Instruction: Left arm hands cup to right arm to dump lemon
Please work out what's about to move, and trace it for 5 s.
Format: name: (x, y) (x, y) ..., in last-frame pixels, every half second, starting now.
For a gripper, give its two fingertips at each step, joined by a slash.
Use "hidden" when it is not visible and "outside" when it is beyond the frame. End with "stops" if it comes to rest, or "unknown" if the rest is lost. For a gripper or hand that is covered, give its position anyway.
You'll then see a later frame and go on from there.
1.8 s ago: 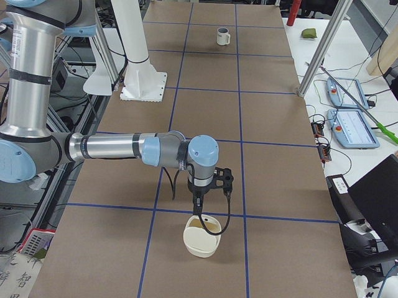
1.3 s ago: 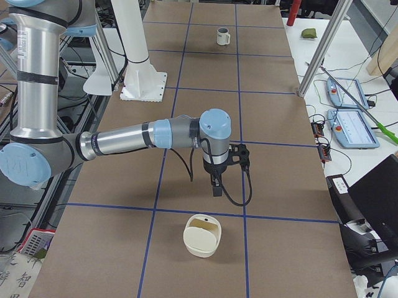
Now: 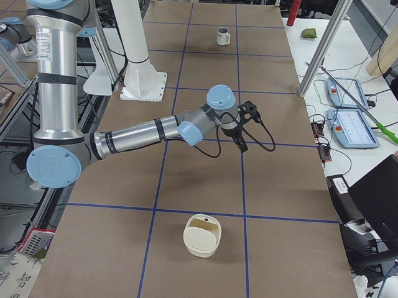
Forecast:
white mug: (223, 37) (223, 37) (223, 37) (223, 37) (223, 36) (224, 35) (225, 35) (238, 32) (250, 31) (253, 43) (251, 49)
robot's left gripper: (227, 1)/(224, 6) (225, 16)/(224, 20) (223, 23)/(222, 28) (222, 27)/(221, 32) (222, 30)/(222, 33) (223, 32)/(223, 32) (227, 27)/(227, 27) (238, 24)/(238, 24) (246, 31)/(246, 31) (246, 44)/(247, 44) (243, 48)/(244, 47)
robot's right gripper: (233, 131)/(243, 147) (233, 117)/(241, 131) (232, 114)/(241, 128) (232, 114)/(240, 128) (232, 115)/(240, 128) (232, 114)/(241, 128) (235, 103)/(246, 115) (235, 87)/(247, 96) (231, 65)/(243, 72) (233, 57)/(244, 60) (231, 57)/(242, 57)

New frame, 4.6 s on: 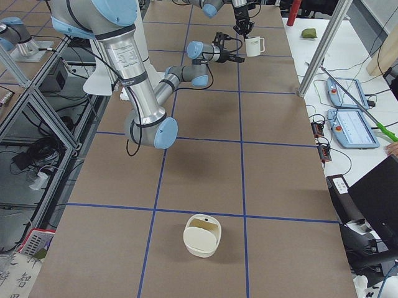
white mug: (254, 47) (250, 50) (246, 54) (243, 55) (240, 54) (238, 53) (238, 54) (238, 56) (238, 61) (237, 70) (237, 80)
robot's left gripper: (245, 46)/(246, 46) (242, 48)/(243, 48) (238, 51)/(238, 51) (235, 51)/(235, 51) (233, 50)/(233, 50) (231, 49)/(231, 49) (228, 49)/(231, 49) (226, 42)/(235, 41) (233, 29)/(241, 29) (237, 19)/(239, 24) (243, 5)/(240, 11)
robot's right gripper: (233, 57)/(244, 59) (230, 57)/(242, 58) (232, 57)/(243, 57) (232, 58)/(244, 58) (233, 58)/(244, 58) (233, 58)/(244, 58) (233, 58)/(243, 59) (233, 59)/(243, 61) (234, 64)/(243, 68) (237, 68)/(246, 73) (236, 74)/(243, 83)

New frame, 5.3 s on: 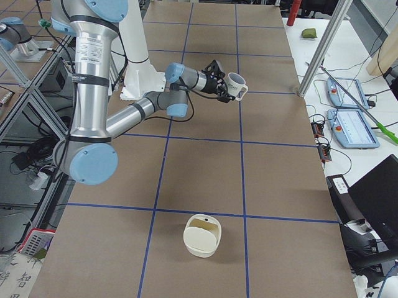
white mug: (236, 86) (228, 120) (220, 154) (213, 175) (208, 183) (203, 191) (200, 197) (200, 199) (197, 200) (194, 200) (192, 198)
robot's right gripper: (229, 85)/(235, 97) (223, 119)/(227, 135) (218, 151)/(219, 170) (211, 166)/(209, 184) (205, 177)/(202, 192) (203, 183)/(198, 193) (205, 187)/(201, 190) (206, 193)/(202, 188) (201, 198)/(197, 188) stops

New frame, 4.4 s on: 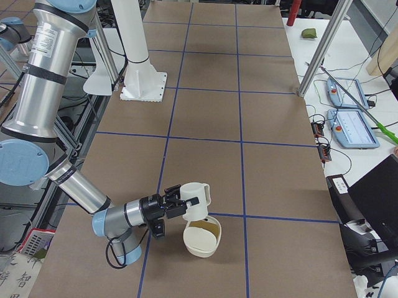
white mug: (195, 201) (192, 199) (190, 196) (187, 194) (196, 187) (206, 179) (215, 172) (232, 147) (251, 118) (253, 99) (251, 81)
robot's left gripper: outside/(238, 5) outside/(238, 5) outside/(238, 5) outside/(238, 5) outside/(237, 6) (240, 0)/(236, 6) (240, 0)/(236, 6) outside/(236, 6) outside/(238, 4) (239, 4)/(236, 8) (238, 20)/(238, 23)
robot's right gripper: (200, 199)/(197, 187) (200, 199)/(196, 188) (196, 191)/(193, 187) (189, 181)/(188, 191) (185, 178)/(187, 196) (195, 180)/(200, 200) (210, 170)/(217, 188) (228, 145)/(237, 159) (246, 119)/(256, 130) (247, 94)/(256, 103) (245, 74)/(252, 82)

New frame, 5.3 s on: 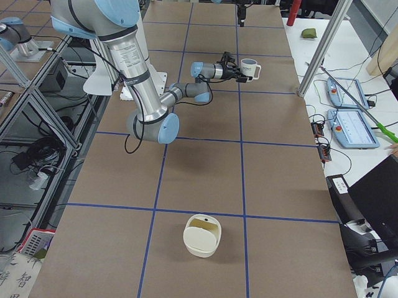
white mug: (249, 70) (248, 64) (246, 61) (246, 60) (245, 59) stops
robot's left gripper: (240, 28)/(243, 31) (243, 42)/(247, 44) (244, 48)/(248, 50) (243, 53)/(245, 54) stops
robot's right gripper: (246, 72)/(252, 78) (247, 70)/(253, 73) (243, 64)/(249, 67) (242, 63)/(248, 66) (242, 62)/(248, 66) (242, 62)/(248, 65) (241, 62)/(247, 66) (239, 61)/(246, 65) (227, 60)/(233, 64) (217, 53)/(223, 58) (223, 51)/(230, 57)

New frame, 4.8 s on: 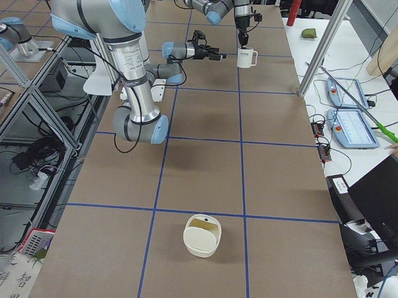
white mug: (246, 58) (246, 54) (245, 49) (239, 42) (233, 35) (228, 32) (224, 33) stops
robot's left gripper: (243, 54)/(244, 54) (245, 52)/(245, 52) (242, 44)/(242, 44) (236, 35)/(236, 35) (230, 28)/(230, 28) (225, 28)/(225, 29) (224, 30)/(223, 31) (228, 21)/(226, 25) (231, 7)/(229, 12) outside outside
robot's right gripper: (219, 51)/(225, 57) (229, 55)/(236, 61) (247, 67)/(255, 74) (255, 86)/(263, 97) (257, 100)/(265, 112) (259, 124)/(268, 140) (259, 145)/(270, 161) (257, 152)/(267, 170) (249, 169)/(257, 188) (243, 183)/(250, 204) (238, 192)/(243, 214)

